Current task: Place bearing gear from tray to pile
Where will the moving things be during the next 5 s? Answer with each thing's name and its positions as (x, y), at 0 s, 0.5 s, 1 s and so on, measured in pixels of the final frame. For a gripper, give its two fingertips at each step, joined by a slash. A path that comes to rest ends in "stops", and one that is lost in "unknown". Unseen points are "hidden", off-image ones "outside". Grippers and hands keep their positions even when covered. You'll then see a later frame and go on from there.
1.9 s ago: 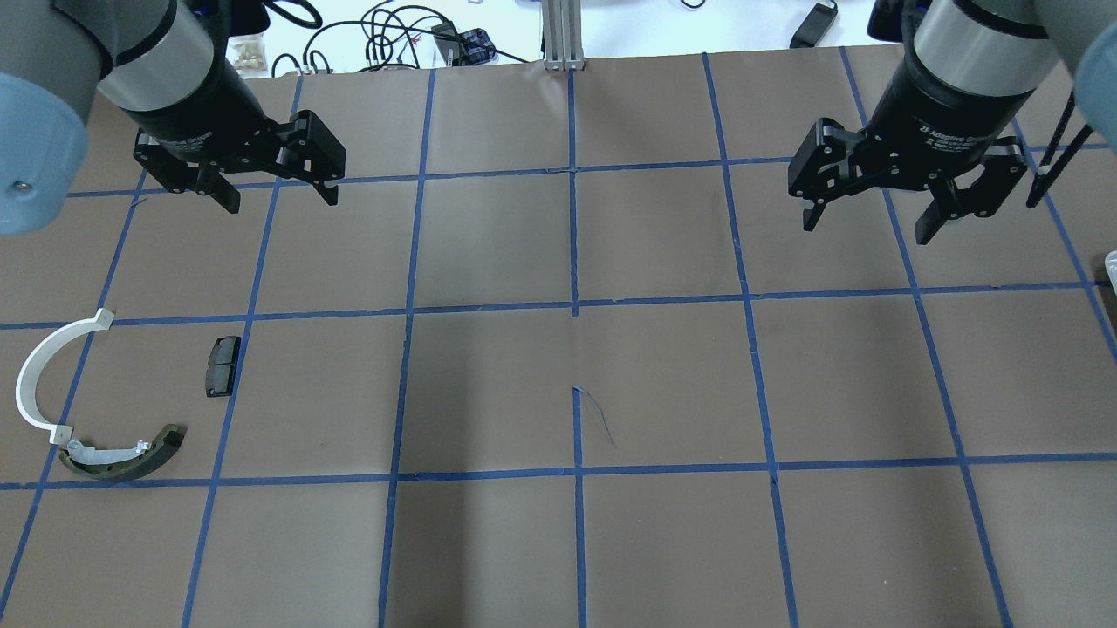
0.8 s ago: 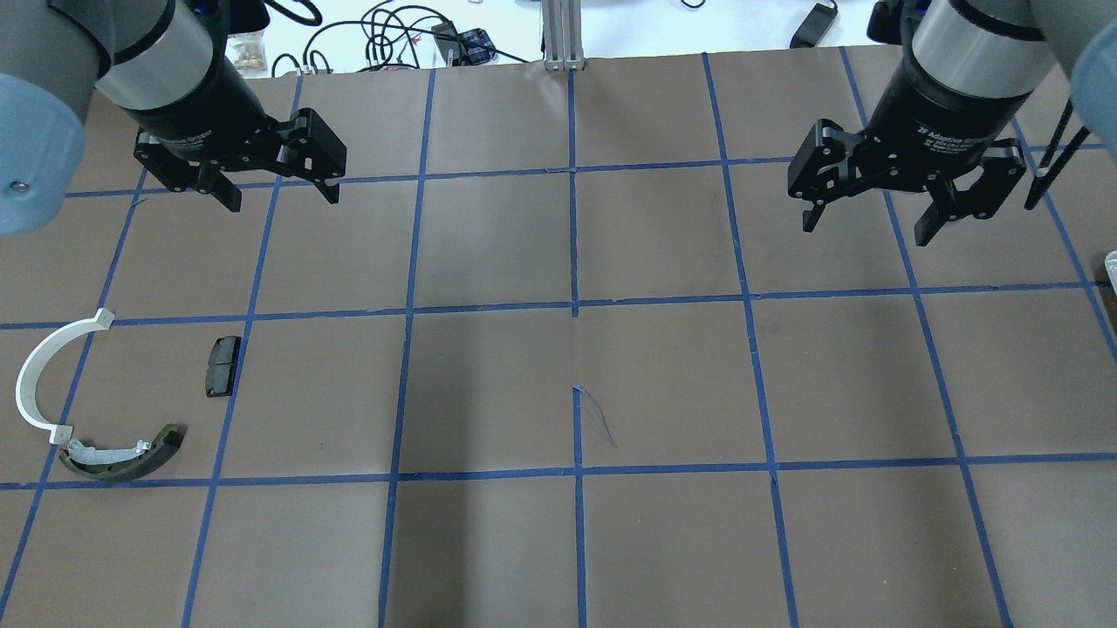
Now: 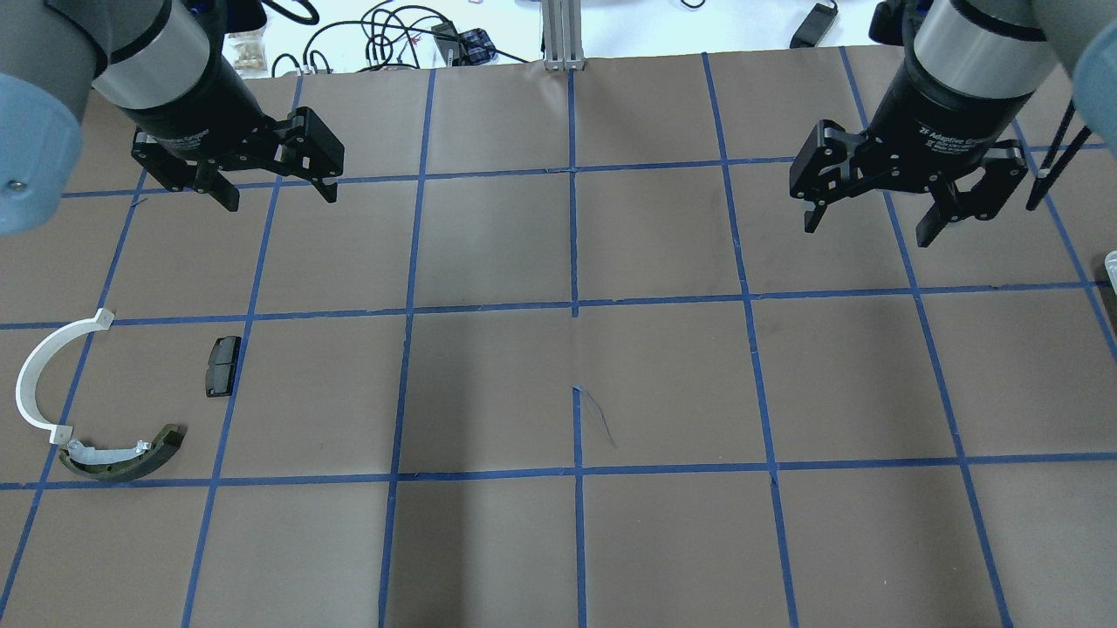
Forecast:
robot's right gripper: (810, 245)/(917, 261) (836, 245)/(943, 263) (1016, 228)/outside outside outside outside outside outside outside outside outside

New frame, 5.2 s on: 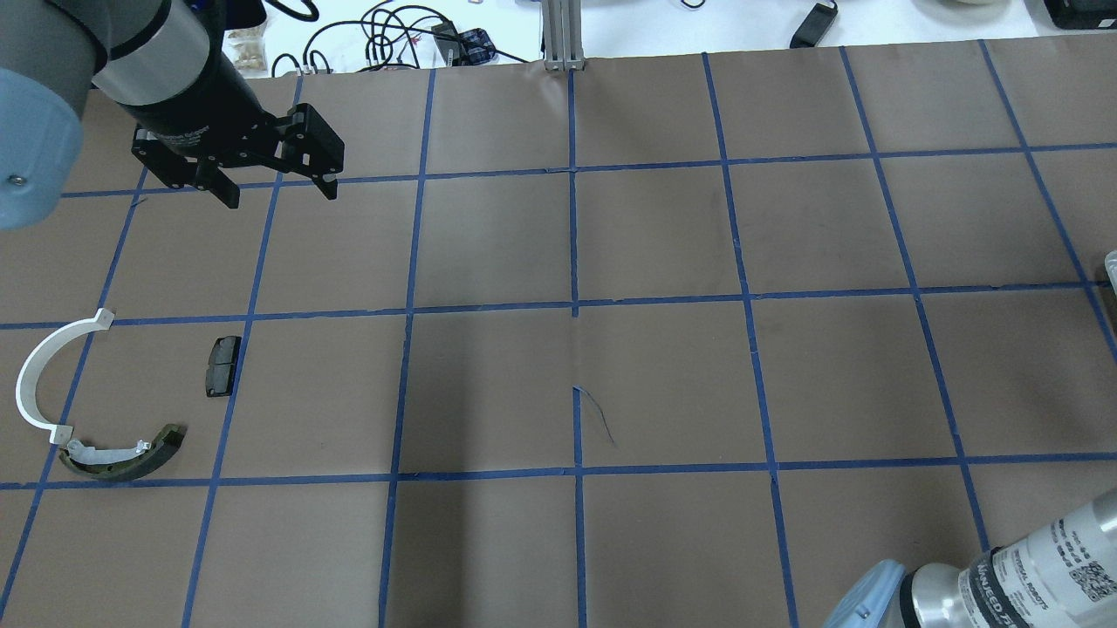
small black bearing gear: hidden (1084, 249) (1002, 227) (812, 244) (624, 279) (563, 327) (554, 347) stops
robot's left gripper: (239, 200)/(330, 191) (239, 200)/(329, 191) (239, 200)/(329, 192) (239, 200)/(329, 191) (239, 200)/(329, 191) (239, 200)/(329, 191) (241, 201)/(330, 192) (259, 222)/(346, 214) (332, 267)/(411, 261) (434, 302)/(504, 293) (497, 343)/(559, 330)
robot's right gripper: outside outside (976, 209)/(995, 214) (763, 210)/(778, 218) (617, 273)/(632, 281) (560, 320)/(574, 328) (558, 335)/(572, 343) (546, 300)/(590, 323) (654, 242)/(720, 265) (865, 229)/(941, 248) (1071, 277)/outside

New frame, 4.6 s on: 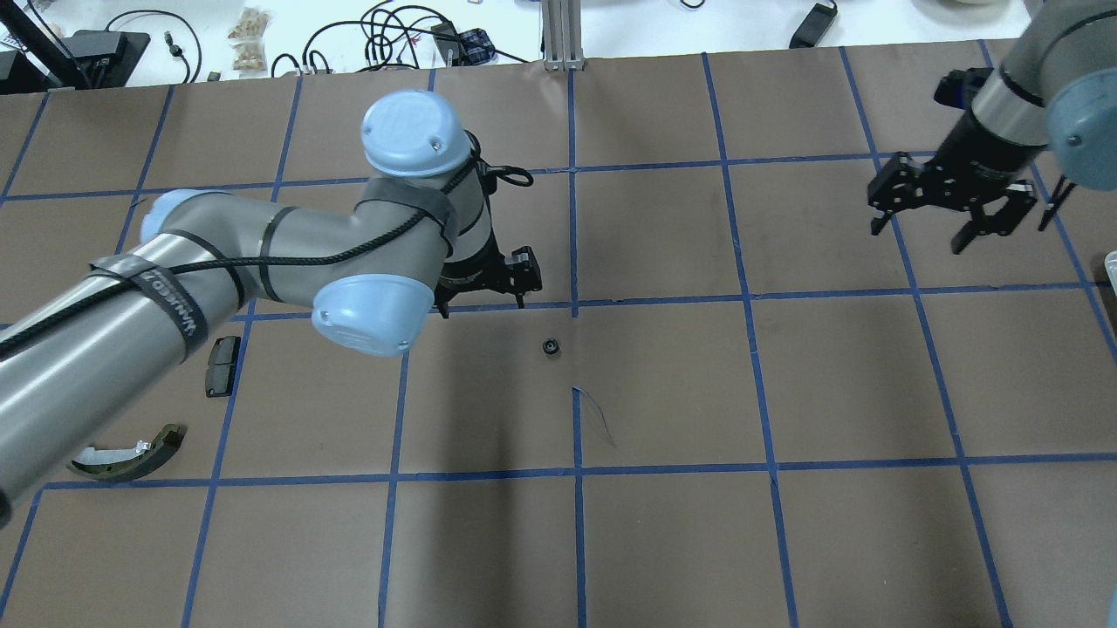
robot's left gripper: (443, 309)/(512, 299) (501, 343)/(563, 330) (522, 341)/(580, 329) (533, 336)/(560, 332) (537, 341)/(548, 339) (524, 312)/(531, 312) (516, 331)/(550, 328) (516, 345)/(575, 339) (502, 301)/(567, 293) (447, 241)/(522, 234) (339, 208)/(424, 202)
robot's right gripper: (886, 231)/(963, 250) (1089, 284)/outside outside outside outside outside outside outside outside outside outside

